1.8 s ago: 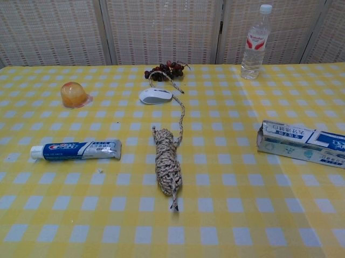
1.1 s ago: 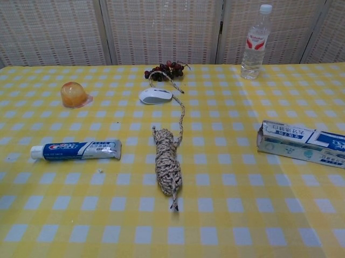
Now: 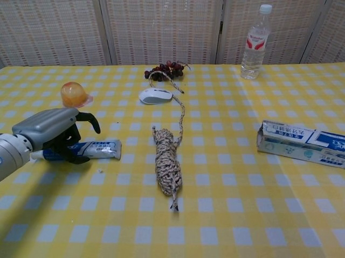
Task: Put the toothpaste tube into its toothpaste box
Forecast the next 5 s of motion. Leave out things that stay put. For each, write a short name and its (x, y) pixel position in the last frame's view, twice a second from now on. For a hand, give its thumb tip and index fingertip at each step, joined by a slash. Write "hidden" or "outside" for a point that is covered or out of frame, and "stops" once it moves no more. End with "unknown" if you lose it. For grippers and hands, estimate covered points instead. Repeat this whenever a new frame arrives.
blue and white toothpaste tube: (77, 150) (77, 150) (81, 132) (77, 100) (66, 79) (55, 71) (47, 66) (47, 66) (43, 64) (41, 56) (49, 39)
cardboard toothpaste box: (308, 145) (308, 145) (308, 145) (308, 145) (306, 145) (305, 145) (305, 145) (305, 145) (306, 148) (302, 129) (282, 109)
left robot hand: (89, 159)/(99, 133) (89, 160)/(95, 140) (90, 139)/(91, 118) (84, 105)/(72, 77) (71, 82)/(47, 50) (60, 73)/(32, 42) (53, 68)/(23, 37) (53, 68)/(23, 37) (49, 66)/(19, 35) (48, 57)/(17, 27) (49, 52)/(17, 21)
right robot hand: outside outside outside outside (344, 160)/(330, 128) (344, 161)/(326, 128) (344, 158)/(322, 123) (344, 155)/(319, 119) (335, 161)/(320, 134) (325, 145)/(318, 118) (303, 131)/(301, 101)

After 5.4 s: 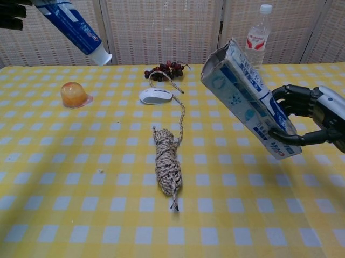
blue and white toothpaste tube: (65, 16) (98, 6) (117, 6) (119, 9) (122, 11) (126, 8) (127, 6) (125, 4) hidden hidden hidden
cardboard toothpaste box: (251, 99) (220, 99) (201, 94) (185, 92) (189, 84) (189, 83) (184, 72) (177, 59) (170, 55) (181, 51) (221, 62)
right robot hand: (269, 132)/(271, 97) (237, 132)/(240, 99) (218, 126)/(222, 95) (205, 121)/(208, 92) (209, 113)/(212, 84) (208, 112)/(212, 84) (204, 103)/(209, 75) (199, 92)/(205, 64) (193, 88)/(201, 61) (205, 83)/(212, 55) (243, 90)/(247, 59)

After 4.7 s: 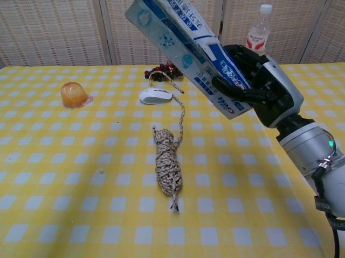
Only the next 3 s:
cardboard toothpaste box: (189, 48) (243, 71) (279, 103) (290, 133) (293, 149) stops
left robot hand: outside (71, 35)/(74, 3) (73, 42)/(77, 9) (73, 51)/(77, 19) (68, 55)/(73, 24) (53, 59)/(60, 27) outside
right robot hand: (212, 81)/(220, 51) (263, 97)/(264, 64) (296, 122)/(293, 91) (305, 147)/(300, 119) (309, 160)/(294, 128) (333, 152)/(317, 96) outside

